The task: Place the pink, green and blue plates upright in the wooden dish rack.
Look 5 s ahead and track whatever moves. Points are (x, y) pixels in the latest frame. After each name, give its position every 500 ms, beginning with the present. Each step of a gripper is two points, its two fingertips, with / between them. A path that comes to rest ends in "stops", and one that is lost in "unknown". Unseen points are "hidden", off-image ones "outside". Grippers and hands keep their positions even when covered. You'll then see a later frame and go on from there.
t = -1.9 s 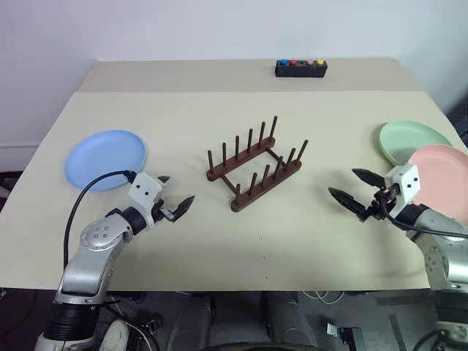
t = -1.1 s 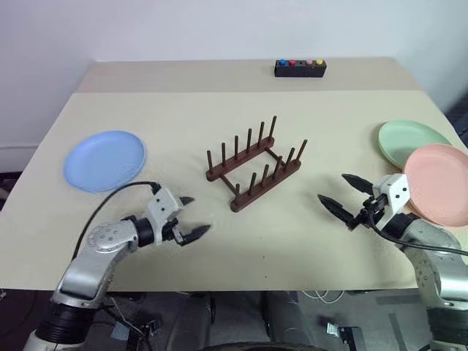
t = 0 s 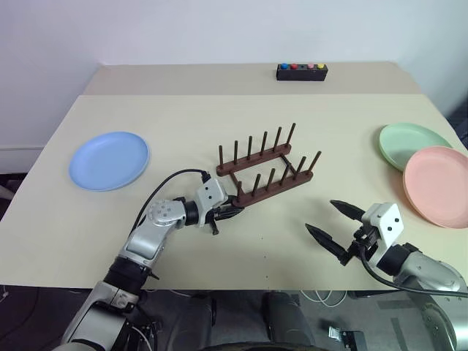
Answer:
wooden dish rack: (266, 168) (312, 178) (316, 178) (305, 175) (305, 175) (305, 175) (303, 170) (303, 165) (303, 165) (304, 163) (305, 159)
left gripper: (239, 199)/(245, 206) (269, 196)/(273, 208) (271, 195)/(274, 208) (263, 193)/(266, 205) (250, 184)/(255, 207) (259, 211)/(261, 220) (264, 204)/(265, 208) (265, 189)/(267, 192) (264, 191)/(265, 195) (266, 192)/(268, 196) (263, 187)/(265, 190)
right gripper: (305, 224)/(330, 200) (306, 236)/(330, 213) (310, 235)/(334, 212) (309, 234)/(333, 210) (316, 230)/(337, 212) (344, 219)/(350, 213) (346, 203)/(348, 200) (338, 186)/(341, 184) (353, 207)/(355, 204) (328, 197)/(331, 195) (335, 189)/(338, 186)

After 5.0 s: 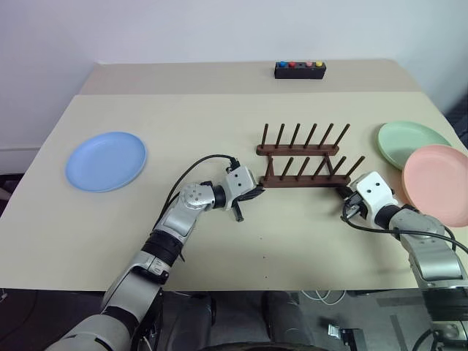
pink plate: (445, 185) (445, 185) (445, 185) (445, 185) (445, 185) (438, 121) (380, 90) (359, 80) (355, 91) (361, 98) (352, 97)
left gripper: (263, 187)/(265, 190) (261, 180)/(263, 183) (251, 203)/(252, 206) (256, 210)/(258, 214) (259, 212)/(260, 215) (265, 212)/(266, 215) (263, 209)/(265, 213) (260, 208)/(262, 211) stops
right gripper: (335, 189)/(338, 186) (333, 183)/(336, 180) (358, 199)/(385, 180) (389, 210)/(419, 195) (407, 207)/(415, 201) (402, 156)/(407, 153) (372, 115)/(378, 111) (370, 93)/(376, 89) (370, 97)/(376, 94) (371, 101)/(377, 98) (369, 97)/(374, 96)

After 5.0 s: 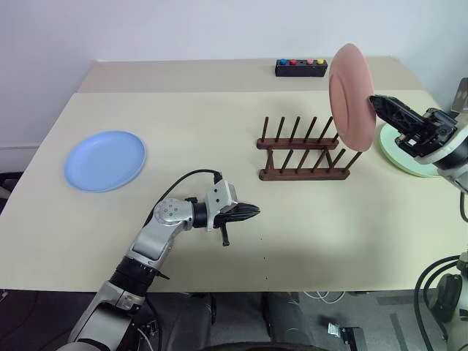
pink plate: (352, 97) (354, 101) (358, 108) (360, 120) (357, 127) stops
green plate: (418, 148) (418, 148) (418, 148) (418, 148) (418, 148) (419, 148) (436, 143) (448, 117) (430, 6) (321, 61) (306, 91)
left gripper: (259, 208)/(260, 211) (259, 208)/(260, 211) (258, 208)/(260, 211) (258, 208)/(260, 211) (258, 209)/(259, 213) (257, 210)/(259, 214) (256, 211)/(257, 215) (254, 208)/(255, 211) (256, 207)/(257, 210) (252, 205)/(253, 209) (249, 205)/(251, 208)
right gripper: (369, 97)/(374, 96) (371, 99)/(377, 97) (377, 101)/(383, 99) (386, 103)/(396, 102) (390, 143)/(414, 130) (397, 169)/(438, 154) (418, 164)/(428, 159) (418, 152)/(423, 149) (395, 50)/(399, 44) (313, 106)/(325, 99) (304, 122)/(318, 116)

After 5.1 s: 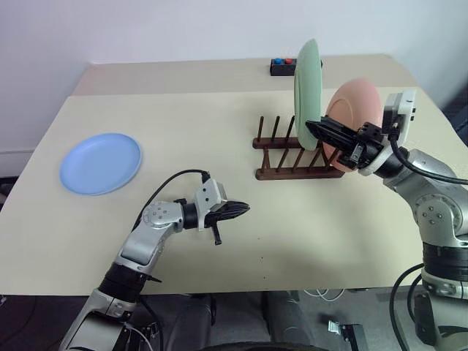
green plate: (308, 95) (314, 99) (315, 102) (315, 105) (315, 112) (315, 120) (314, 126) (316, 126) stops
blue plate: (100, 164) (100, 164) (100, 164) (100, 164) (100, 164) (100, 164) (100, 164) (100, 163) (100, 160) (129, 139) (196, 93)
left gripper: (249, 205)/(250, 208) (249, 204)/(252, 207) (245, 193)/(247, 196) (238, 184)/(241, 188) (230, 176)/(235, 183) (221, 167)/(230, 178) (195, 143)/(216, 161) (82, 143)/(113, 140) (57, 162)/(71, 159) (86, 141)/(91, 138) (145, 88)/(150, 85)
right gripper: (306, 123)/(320, 117) (313, 122)/(329, 118) (316, 123)/(332, 119) (318, 124)/(333, 119) (315, 127)/(333, 105) (312, 130)/(333, 90) (291, 167)/(304, 111) (250, 195)/(254, 150) (246, 198)/(251, 154) (248, 188)/(254, 145) (252, 162)/(258, 119)

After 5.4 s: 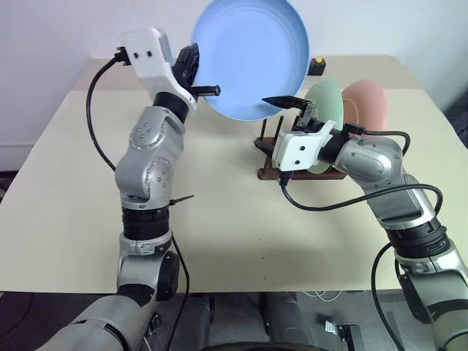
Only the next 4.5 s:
blue plate: (250, 57) (263, 61) (261, 62) (252, 55) (264, 74) (271, 90) (273, 99) (280, 123) (282, 128) (283, 129)
left gripper: (192, 46)/(197, 43) (208, 45)/(213, 43) (127, 38)/(159, 27) (166, 124)/(195, 134) (210, 163)/(232, 186) (231, 173)/(252, 198) (233, 172)/(253, 198) (233, 172)/(253, 198) (233, 172)/(254, 198) (226, 169)/(247, 193)
right gripper: (254, 141)/(262, 99) (259, 129)/(259, 114) (260, 127)/(258, 118) (245, 112)/(254, 105) (257, 108)/(273, 103) (263, 111)/(280, 108) (265, 115)/(282, 113) (259, 120)/(293, 108) (264, 113)/(297, 94) (292, 98)/(329, 63)

